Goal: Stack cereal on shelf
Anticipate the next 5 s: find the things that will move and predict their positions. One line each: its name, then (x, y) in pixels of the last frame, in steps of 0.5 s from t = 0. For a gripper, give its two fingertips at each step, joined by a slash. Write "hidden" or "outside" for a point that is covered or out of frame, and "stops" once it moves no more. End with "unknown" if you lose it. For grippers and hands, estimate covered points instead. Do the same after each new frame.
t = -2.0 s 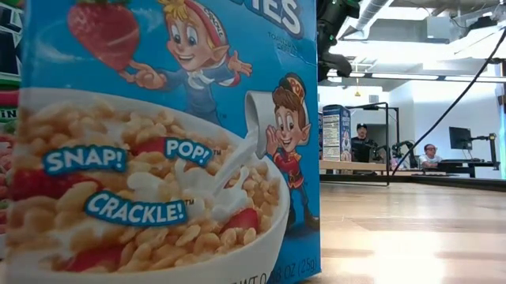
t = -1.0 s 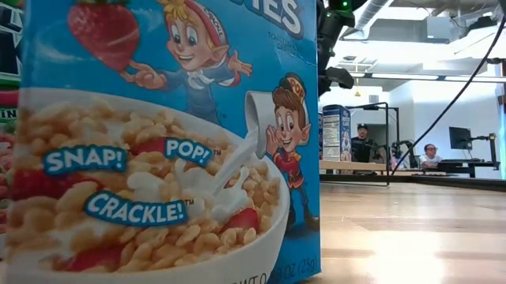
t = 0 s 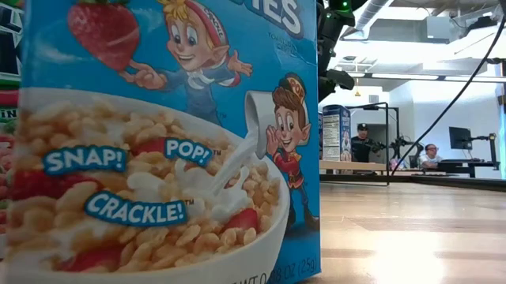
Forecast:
robot's right gripper: (304, 115)/(286, 109) (303, 115)/(288, 110) (297, 107)/(284, 101) (295, 93)/(284, 89) (292, 80)/(287, 81) (295, 87)/(294, 87) (301, 92)/(301, 93) (387, 51)/(386, 53) outside outside outside

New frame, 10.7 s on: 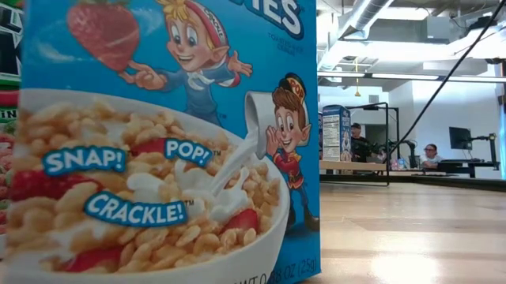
blue Rice Krispies box: hidden hidden (376, 51) (322, 93) (315, 119) (318, 124) (318, 121) (316, 128) (314, 131) (313, 133) (312, 134)
robot's right gripper: outside outside (368, 9)/(352, 11) (334, 75)/(320, 73) (327, 93)/(314, 90) (327, 98)/(315, 95) (329, 95)/(316, 94) (326, 103)/(312, 101) (326, 105)/(313, 103) (325, 105)/(311, 103) (326, 104)/(308, 102)

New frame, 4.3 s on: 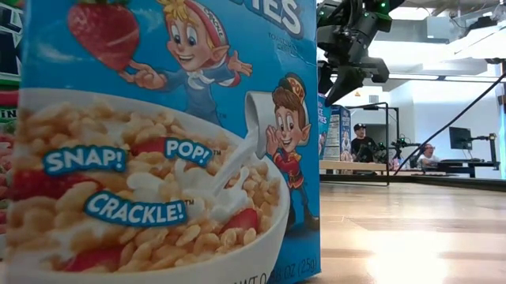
robot's left gripper: (124, 100)/(135, 75) (124, 100)/(135, 75) (124, 100)/(135, 75) (124, 100)/(135, 75) (124, 100)/(135, 75) (124, 100)/(135, 74) (123, 24)/outside outside outside outside outside
robot's right gripper: (326, 104)/(313, 103) (325, 106)/(309, 103) (326, 106)/(308, 103) (319, 86)/(303, 84) (351, 74)/(333, 78) (466, 1)/(436, 30) (482, 14)/(454, 44) outside/(418, 14) outside outside outside

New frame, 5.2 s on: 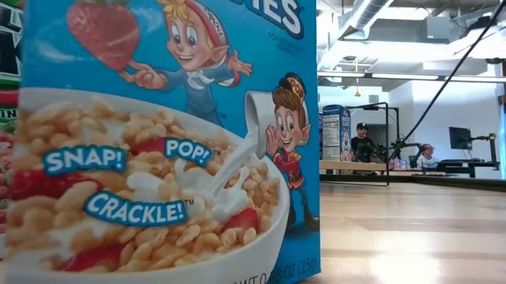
robot's right gripper: outside outside outside outside outside/(441, 18) (317, 48)/(309, 50) (271, 53)/(265, 54) (267, 95)/(258, 94) (263, 93)/(254, 93) (258, 97)/(249, 97) (258, 98)/(249, 98)

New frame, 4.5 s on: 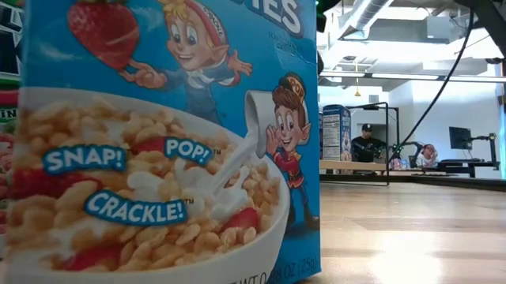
robot's left gripper: outside outside outside outside outside outside outside outside outside outside (185, 6)/outside
robot's right gripper: (258, 97)/(249, 97) (258, 98)/(249, 98) (257, 98)/(240, 97) (257, 100)/(241, 100) (259, 104)/(245, 103) (261, 74)/(248, 76) (330, 24)/(319, 40) outside outside outside outside

